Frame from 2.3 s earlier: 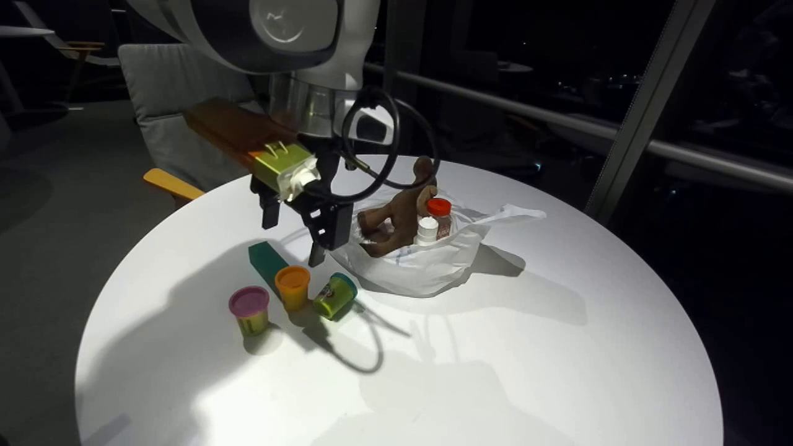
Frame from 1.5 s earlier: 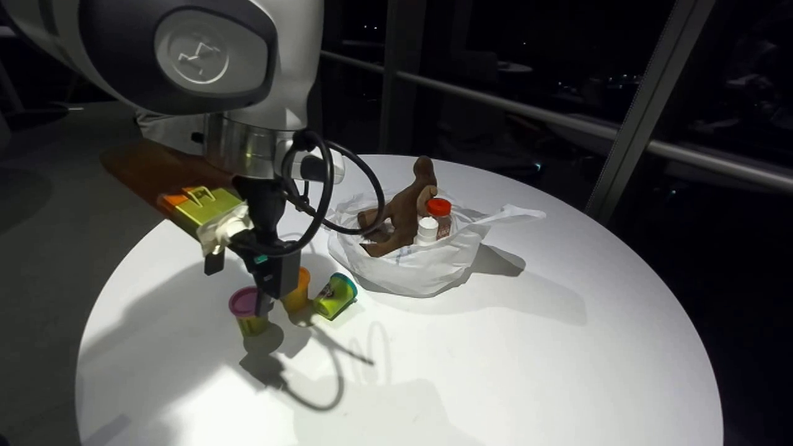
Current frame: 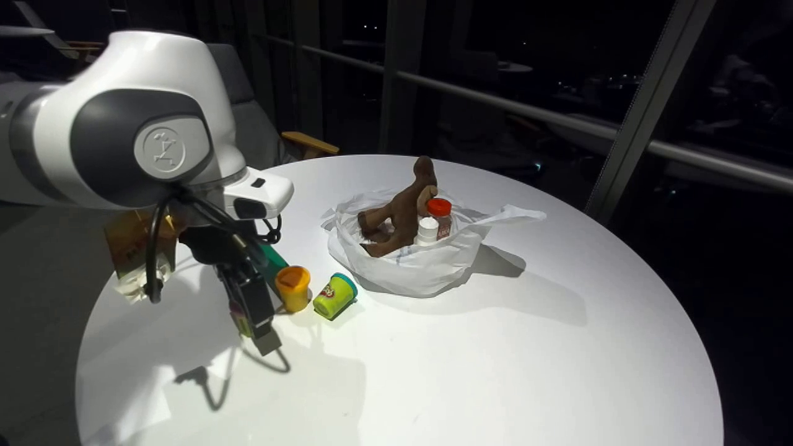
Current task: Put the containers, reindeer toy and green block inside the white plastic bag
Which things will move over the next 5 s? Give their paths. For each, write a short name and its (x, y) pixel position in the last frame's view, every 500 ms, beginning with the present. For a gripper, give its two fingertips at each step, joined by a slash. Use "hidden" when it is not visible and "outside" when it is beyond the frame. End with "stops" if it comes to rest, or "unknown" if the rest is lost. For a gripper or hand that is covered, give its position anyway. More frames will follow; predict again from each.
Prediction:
yellow tub with pink lid: (250, 312) (252, 315) (261, 302) (313, 210) (349, 216) (369, 234) stops
gripper: (261, 331)/(236, 299) (263, 330)/(251, 311) (271, 314)/(260, 297) (323, 214)/(312, 201) (357, 218)/(347, 208) (389, 251)/(376, 237) (385, 234)/(363, 214) (350, 220)/(318, 202) (302, 270)/(263, 245) (289, 285)/(251, 260) (300, 284)/(269, 258)

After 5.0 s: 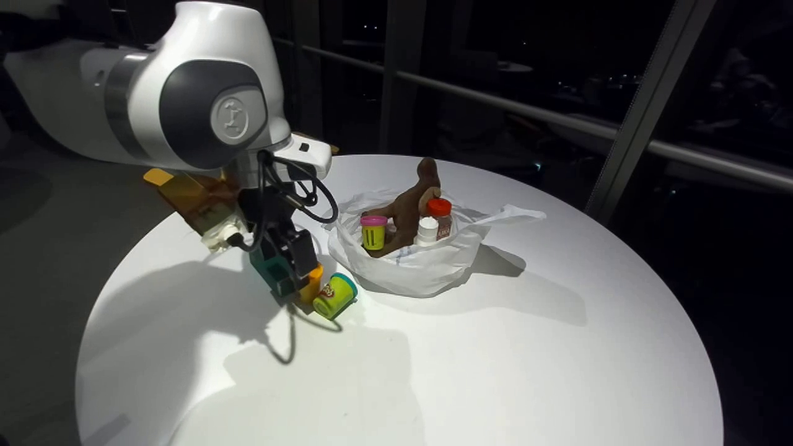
yellow tub with orange lid: (306, 281) (306, 281) (306, 280) (322, 256) (339, 231) (358, 218) (374, 209) (381, 217) (380, 242) (368, 260) (368, 260)
gripper: (300, 284)/(269, 258) (307, 287)/(280, 260) (307, 286)/(290, 264) (307, 282)/(297, 265) (337, 241)/(326, 226) (364, 209)/(351, 195) (371, 219)/(359, 206) (392, 221)/(382, 208) (380, 241)/(369, 224) (395, 216)/(382, 195) (371, 203)/(356, 183)

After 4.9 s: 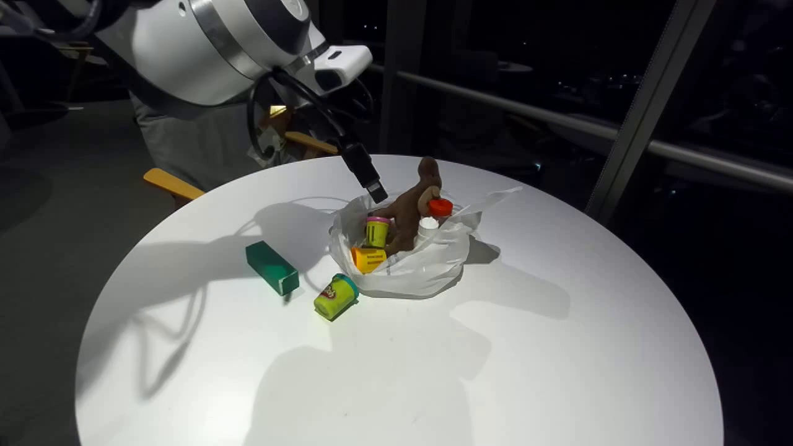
yellow tub with teal lid: (336, 296) (336, 296) (336, 296) (336, 296) (336, 296) (336, 296) (336, 296) (333, 298) (335, 306) (338, 260) (347, 221)
gripper: (381, 198)/(368, 178) (352, 239)/(326, 217) (315, 301)/(276, 276) (312, 304)/(273, 279) (321, 294)/(278, 274) (331, 292)/(289, 276) (345, 303)/(304, 288) (352, 309)/(326, 299) (353, 315)/(334, 308) (341, 272)/(321, 268) (359, 223)/(342, 218)

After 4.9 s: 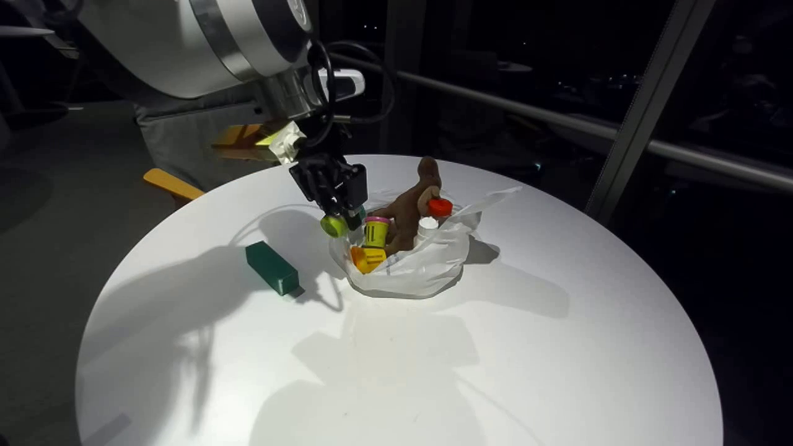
yellow tub with teal lid: (339, 219) (366, 225) (393, 230) (412, 235) stops
gripper: (355, 227)/(337, 223) (391, 208)/(376, 205) (420, 216)/(401, 214) (428, 206)/(398, 205) (354, 200)/(323, 197) (266, 224)/(232, 216) (252, 249)/(223, 234) (249, 261)/(239, 234) (242, 261)/(252, 230) (245, 269)/(264, 237) (250, 279)/(272, 247)

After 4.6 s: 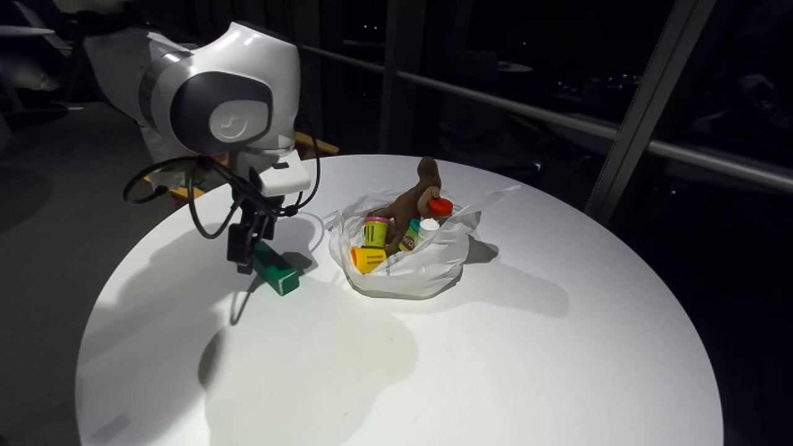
green block: (271, 268) (268, 268) (265, 269) (279, 254) (304, 228) (369, 200) (397, 216) (396, 223) (390, 232) stops
gripper: (245, 271)/(265, 239) (252, 280)/(273, 250) (261, 276)/(269, 263) (250, 275)/(254, 264) (298, 241)/(301, 232) (366, 211)/(368, 203) (397, 228)/(400, 220) (392, 219)/(398, 204) (384, 187)/(388, 173) (384, 119)/(371, 118) (376, 105)/(346, 107)

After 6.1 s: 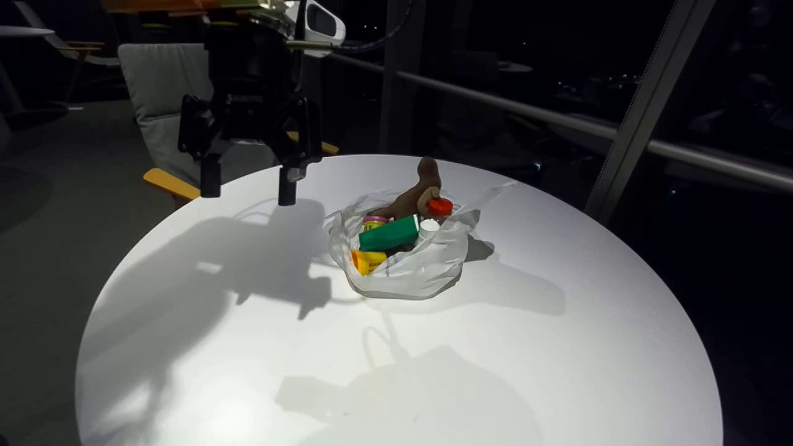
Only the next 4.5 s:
gripper: (288, 204)/(216, 198) (337, 203)/(272, 212) (324, 198)/(273, 204) (293, 199)/(252, 205) (317, 187)/(283, 196) (359, 184)/(325, 192) (384, 200)/(349, 206) (377, 201)/(341, 205) (368, 212)/(337, 212) (357, 214)/(347, 214)

